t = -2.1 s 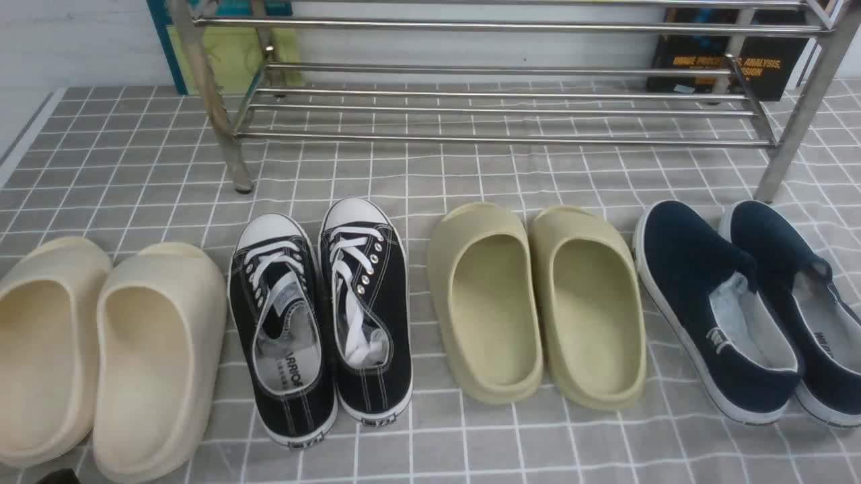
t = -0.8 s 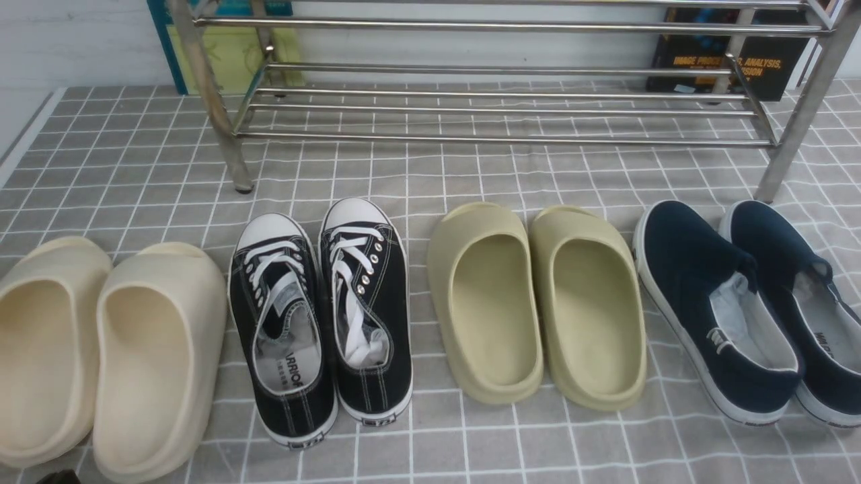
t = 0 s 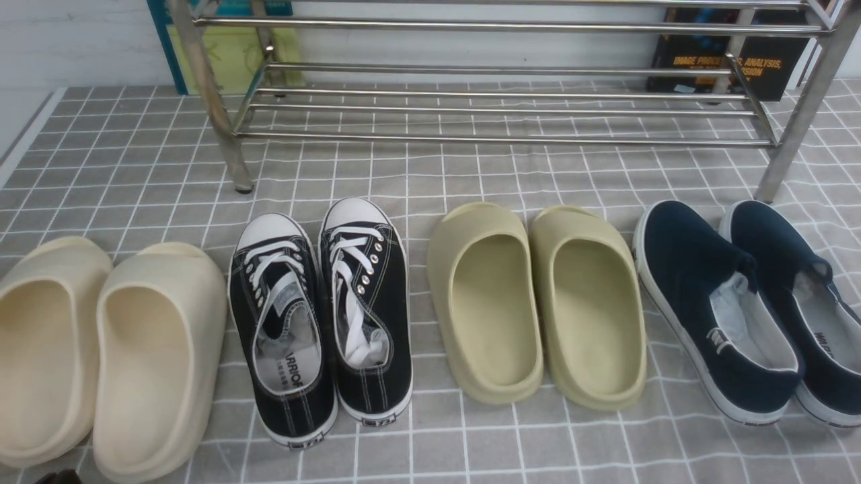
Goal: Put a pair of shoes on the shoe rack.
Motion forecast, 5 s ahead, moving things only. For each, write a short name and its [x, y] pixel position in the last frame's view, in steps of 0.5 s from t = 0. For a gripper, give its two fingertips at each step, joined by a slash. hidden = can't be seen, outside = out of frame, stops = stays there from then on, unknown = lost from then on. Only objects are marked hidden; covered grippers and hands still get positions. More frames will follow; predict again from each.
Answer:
black lace-up sneaker: [282, 329] [282, 329] [282, 329] [282, 329] [282, 329] [283, 329] [286, 325] [304, 233] [306, 160] [299, 134] [326, 102]
robot's left gripper: outside outside/[92, 482] [116, 433]/[112, 422] [87, 396]/[85, 385] [27, 384]/[27, 384] [203, 368]/[230, 368] [249, 379]/[294, 372] [263, 351]/[263, 351] [254, 183]/[254, 183] [282, 142]/[282, 142] [305, 113]/[305, 113]

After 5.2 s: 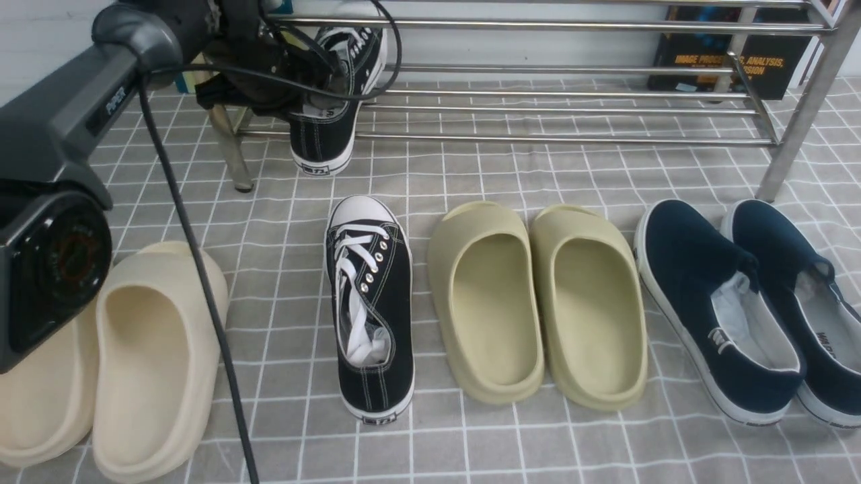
black lace-up sneaker: [370, 309] [370, 309] [370, 309] [368, 309] [366, 308] [363, 307] [396, 194] [408, 122] [402, 105] stops
robot's left gripper: [303, 111]/[303, 110] [272, 85]/[295, 78] outside [275, 312]/[306, 312] [334, 334]/[361, 331] [343, 328]/[343, 328] [367, 206]/[367, 206] [392, 138]/[392, 138] [378, 109]/[379, 109] [344, 74]/[372, 64] [385, 160]/[385, 160]

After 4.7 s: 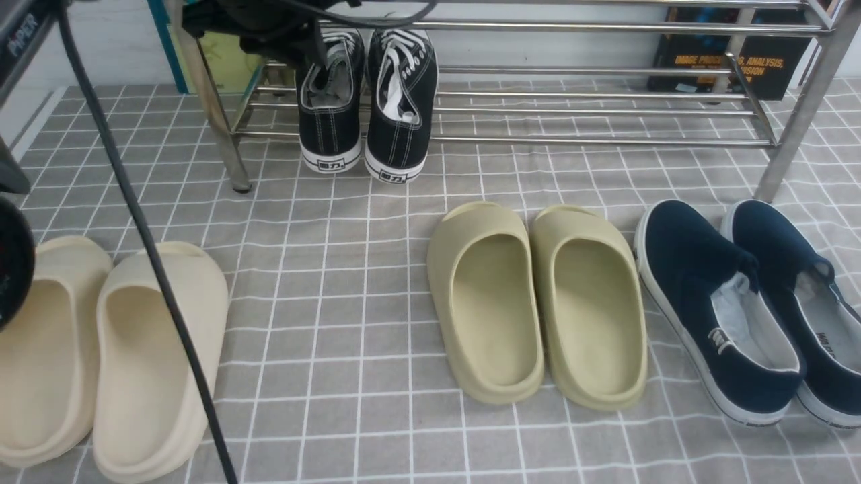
robot's left gripper: [317, 62]/[338, 58] [404, 199]/[404, 199] [408, 158]/[408, 158] [366, 104]/[366, 104] [120, 7]/[120, 7] outside outside [47, 399]/[47, 399] [74, 462]/[74, 462] outside outside

